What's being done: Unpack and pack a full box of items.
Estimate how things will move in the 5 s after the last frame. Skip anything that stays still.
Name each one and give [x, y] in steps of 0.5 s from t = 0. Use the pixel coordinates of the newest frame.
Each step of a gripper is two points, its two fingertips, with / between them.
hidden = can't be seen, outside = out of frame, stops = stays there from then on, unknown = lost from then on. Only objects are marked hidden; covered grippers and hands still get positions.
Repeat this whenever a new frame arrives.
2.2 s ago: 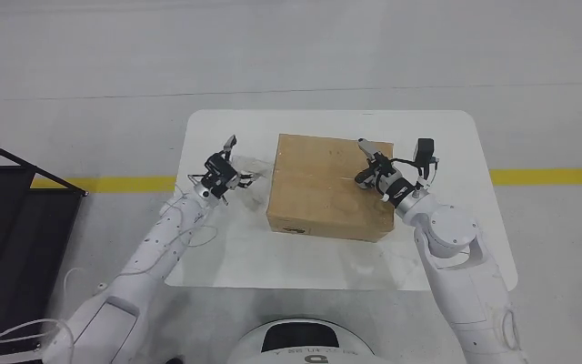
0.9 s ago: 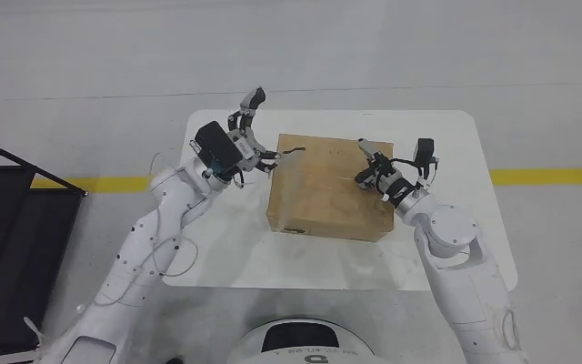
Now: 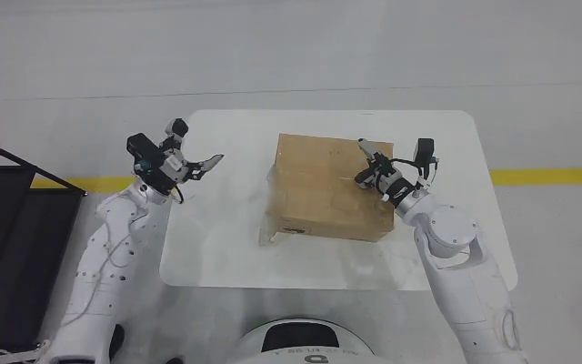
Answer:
clear packing tape strip: [272, 202] [272, 202] [272, 202] [274, 201] [271, 201] [271, 201] [275, 197] [250, 185] [270, 176] [291, 155] [298, 172]
robot's left gripper: [179, 119]/[223, 158] [243, 138]/[274, 177] [255, 141]/[282, 183] [252, 140]/[279, 184] [252, 135]/[280, 181] [253, 132]/[282, 178] [257, 129]/[285, 178] [199, 131]/[238, 172] [241, 111]/[275, 167] [279, 66]/[315, 138] [222, 92]/[262, 146]

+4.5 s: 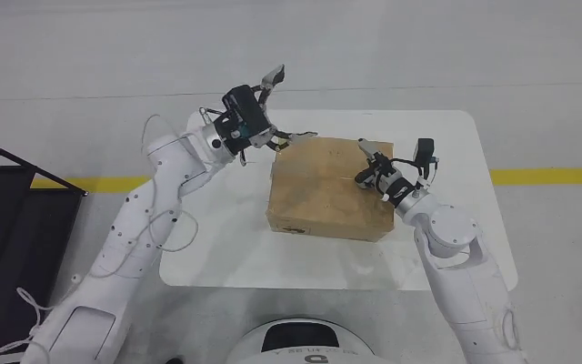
clear packing tape strip: [291, 155] [298, 172] [302, 180] [303, 181] [303, 181] [303, 181] [306, 182] [311, 183] stops
robot's left gripper: [279, 66]/[315, 138] [222, 92]/[262, 146] [202, 120]/[241, 160] [226, 125]/[259, 167] [243, 132]/[272, 173] [252, 130]/[280, 174] [261, 131]/[286, 177] [269, 133]/[291, 180] stops
robot's right gripper: [360, 139]/[361, 173] [360, 139]/[361, 173] [349, 142]/[355, 175] [347, 148]/[354, 181] [344, 150]/[353, 183] [345, 151]/[354, 184] [345, 152]/[354, 185] [354, 153]/[361, 185] [370, 146]/[370, 178] [358, 147]/[389, 168] [300, 184]/[356, 173]

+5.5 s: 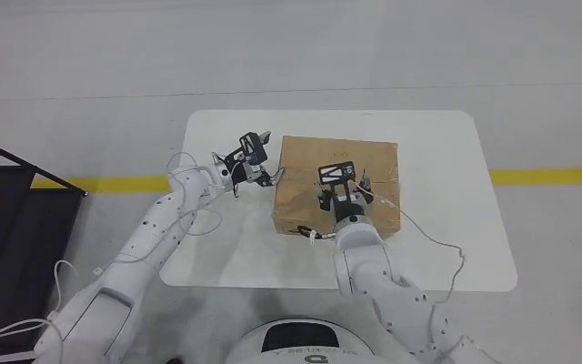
clear packing tape strip: [314, 182] [315, 182] [331, 177] stops
robot's right gripper: [311, 185]/[368, 173] [315, 187]/[372, 180] [352, 174]/[410, 184] [414, 174]/[470, 208] [423, 170]/[475, 208] [375, 159]/[424, 185] [313, 185]/[353, 193] [278, 187]/[314, 189] [255, 180]/[285, 185] [289, 164]/[290, 164] [290, 163]/[290, 163]

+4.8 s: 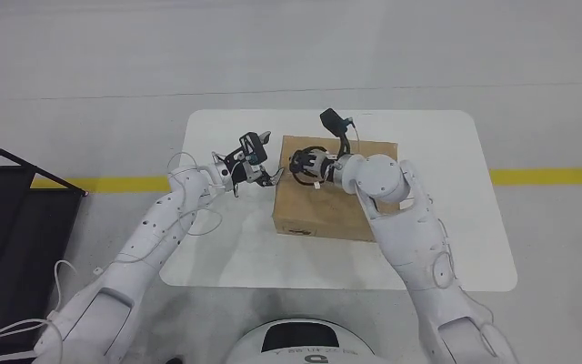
robot's right gripper: [289, 158]/[289, 158] [294, 169]/[294, 169] [318, 173]/[319, 173] [352, 171]/[352, 171] [338, 177]/[338, 177] [349, 186]/[349, 186] [378, 184]/[378, 184] [410, 179]/[410, 180] [362, 171]/[363, 171] [354, 176]/[354, 176] [380, 177]/[381, 178]

